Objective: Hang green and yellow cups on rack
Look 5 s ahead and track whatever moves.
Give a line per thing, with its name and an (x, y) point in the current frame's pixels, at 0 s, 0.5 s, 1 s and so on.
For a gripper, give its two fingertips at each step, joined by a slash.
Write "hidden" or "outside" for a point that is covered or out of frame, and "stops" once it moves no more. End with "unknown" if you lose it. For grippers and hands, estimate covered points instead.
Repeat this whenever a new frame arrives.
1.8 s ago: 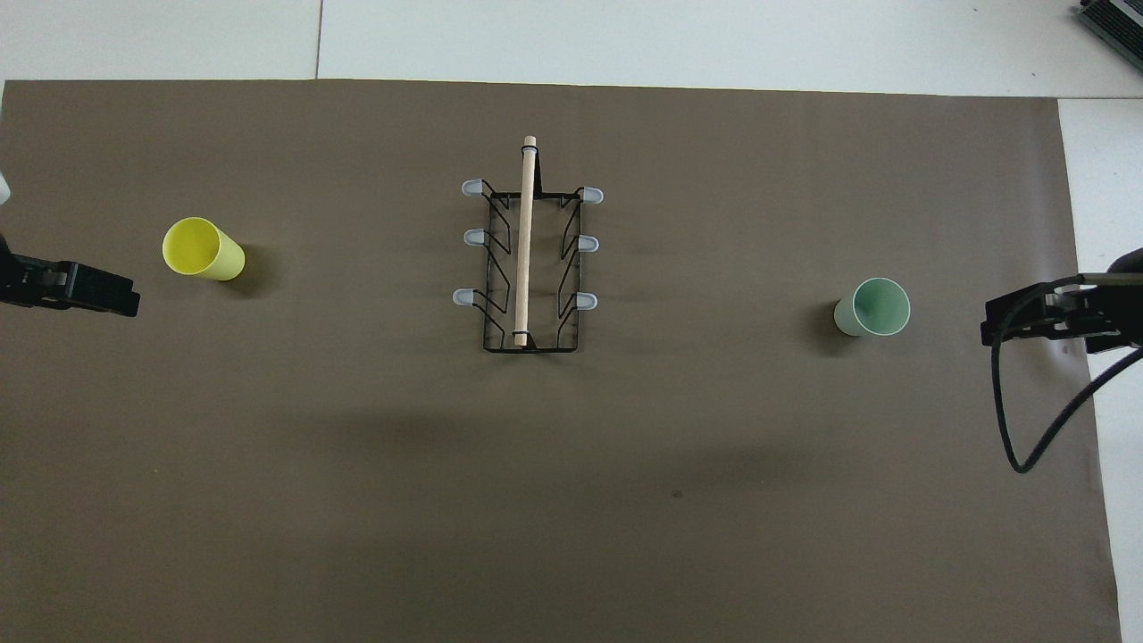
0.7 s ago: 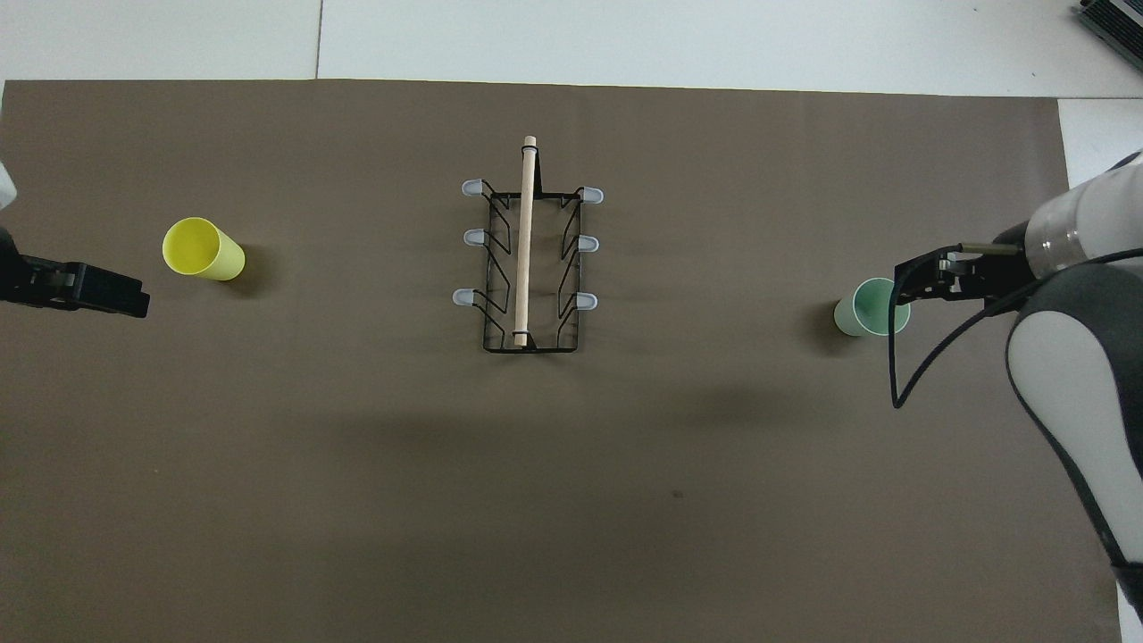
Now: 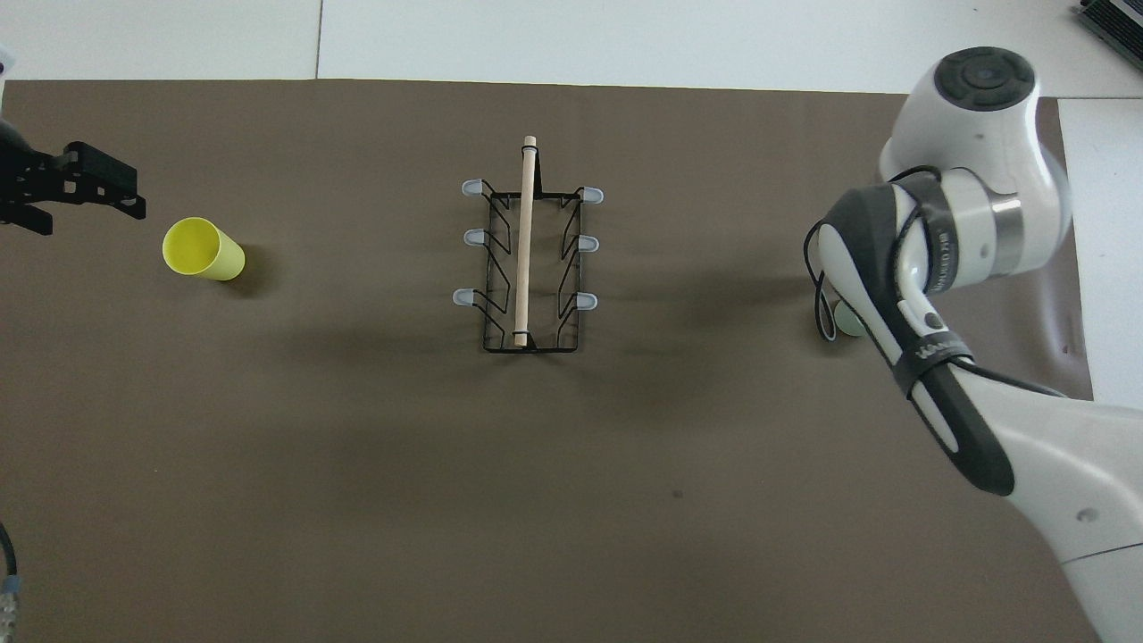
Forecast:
yellow cup: (204, 248) (204, 248) (204, 248) (204, 248) (204, 248) (204, 248) (206, 247) (209, 244) (208, 231) (179, 199) (193, 195)
green cup: (873, 307) (873, 307) (873, 307) (873, 307) (873, 307) (875, 307) (882, 308) (890, 305) (896, 275) (886, 271) hidden
robot's left gripper: (134, 207)/(46, 223) (138, 177)/(71, 227) (142, 155)/(106, 218) (127, 144)/(117, 212) (146, 171)/(146, 234) (171, 210)/(175, 270) (188, 226)/(204, 282) (212, 224)/(234, 278) (218, 216)/(235, 255) (176, 165)/(196, 212) (190, 164)/(194, 217)
robot's right gripper: (912, 243)/(842, 260) (839, 270)/(803, 323) (839, 287)/(838, 349) (852, 289)/(862, 350) (849, 290)/(858, 351) (859, 284)/(868, 346) (872, 286)/(881, 341) (886, 280)/(893, 327) (893, 248)/(886, 296) (893, 243)/(871, 292) (880, 235)/(849, 282)

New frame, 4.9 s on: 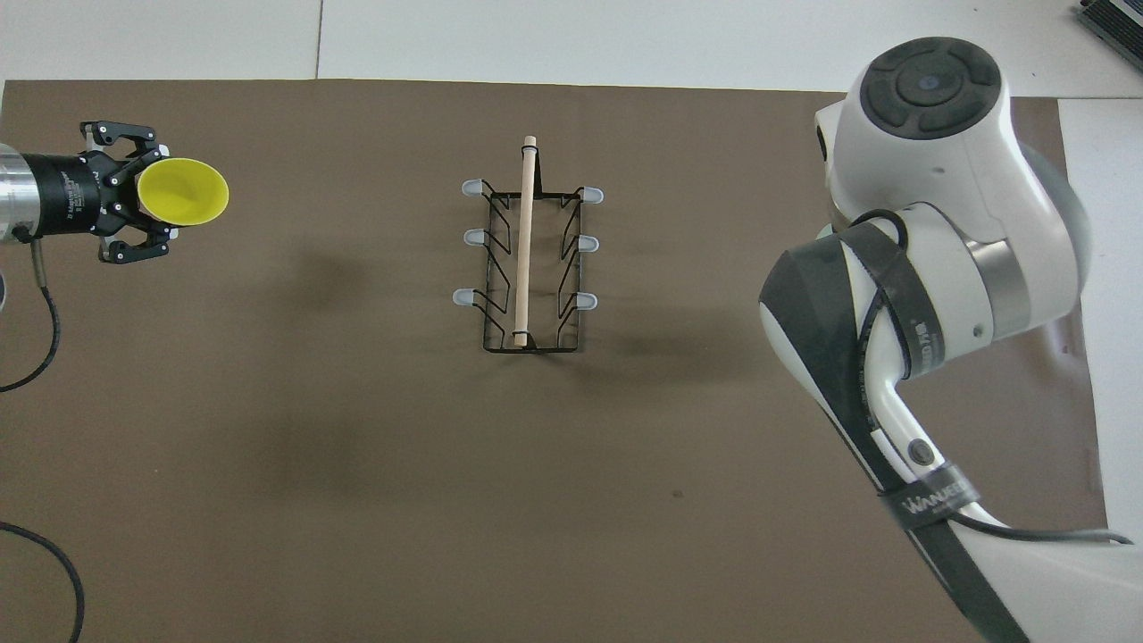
yellow cup: (180, 193) (277, 209) (374, 225) (374, 236) (399, 254) (425, 273) (457, 294) (470, 302) (470, 304) hidden (470, 305)
green cup: hidden hidden (775, 159) (751, 168) (703, 224) (645, 266) (633, 278) (628, 282) (612, 283) (602, 291) (588, 289)
robot's left gripper: (183, 163)/(190, 216) (282, 178)/(264, 228) (356, 184)/(326, 229) (389, 205)/(350, 243) (416, 222)/(373, 255) (437, 239)/(396, 270) (464, 258)/(422, 289) (474, 242)/(415, 287) (444, 221)/(376, 267) (406, 201)/(329, 236) (353, 221)/(265, 238)
robot's right gripper: (879, 236)/(850, 284) (841, 222)/(800, 261) (799, 154)/(757, 180) (761, 157)/(727, 182) (713, 213)/(678, 241) (660, 253)/(623, 280) (647, 267)/(611, 296) (642, 265)/(605, 295) (617, 270)/(581, 304) (613, 264)/(575, 302) (599, 269)/(561, 307)

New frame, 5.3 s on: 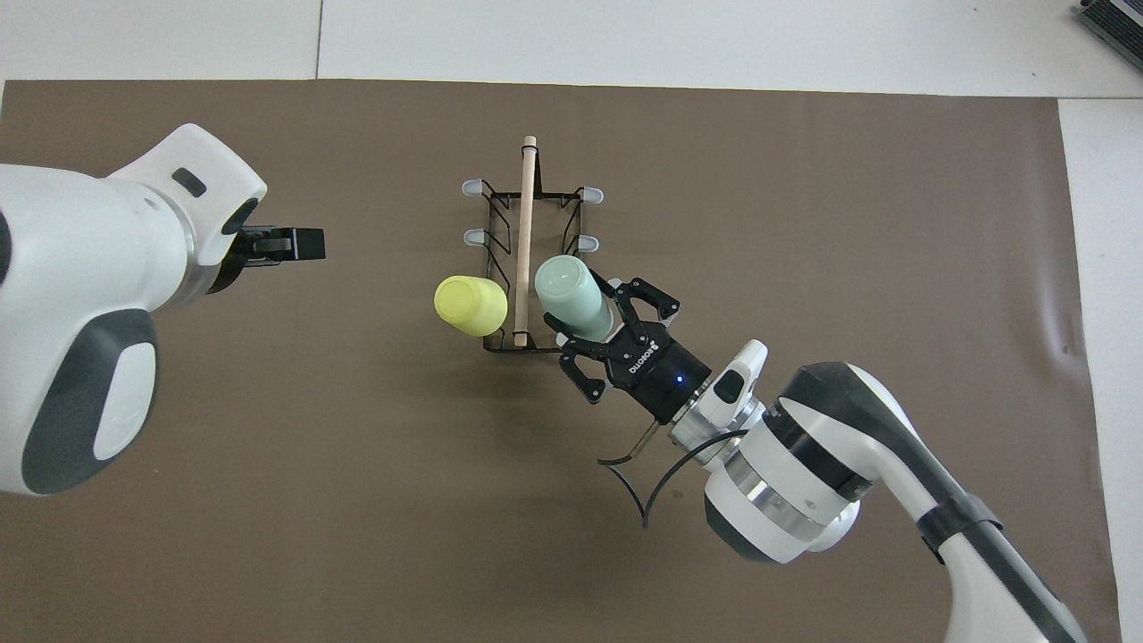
robot's left gripper: (305, 242)/(215, 247) (208, 277)/(118, 268) (159, 298)/(67, 283) (147, 300)/(54, 284) (147, 310)/(52, 301) stops
robot's right gripper: (585, 276)/(548, 314) (588, 279)/(552, 316) (590, 284)/(555, 320) (603, 283)/(554, 333) (625, 275)/(573, 323) (697, 270)/(631, 314) (790, 260)/(719, 303) (850, 225)/(780, 273) (888, 189)/(826, 243) (954, 162)/(901, 224) (965, 139)/(917, 208)

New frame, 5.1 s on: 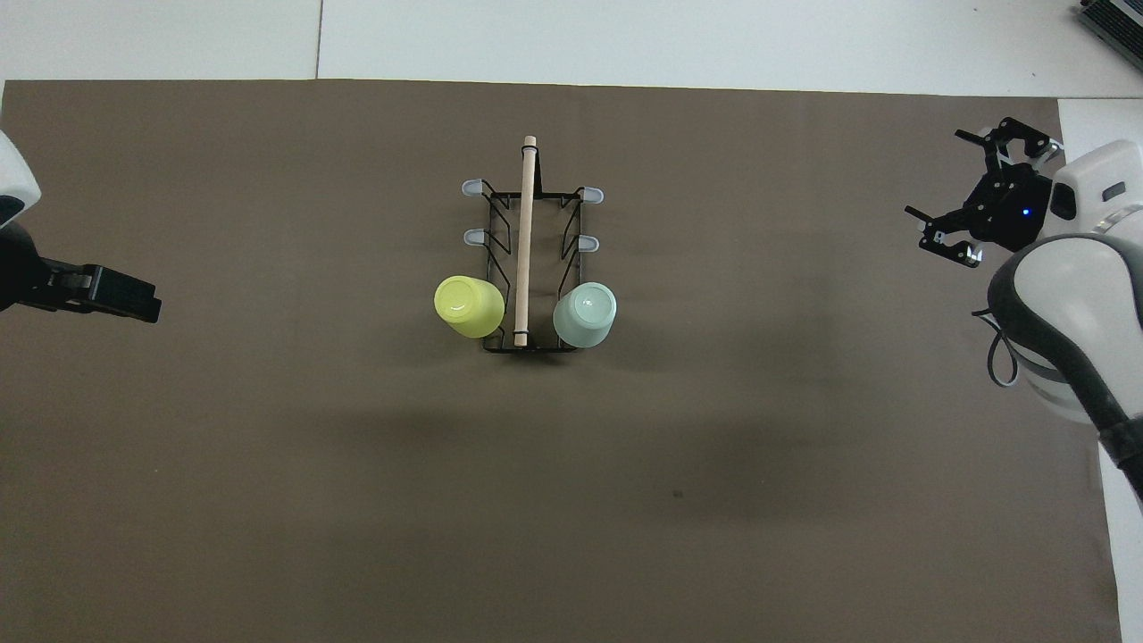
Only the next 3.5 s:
robot's right gripper: (961, 137)/(915, 207) (974, 143)/(930, 215) (989, 191)/(924, 249) (1007, 261)/(914, 280) (1046, 305)/(954, 299) (1058, 311)/(965, 303) (1052, 324)/(960, 316) (1051, 318)/(955, 314)

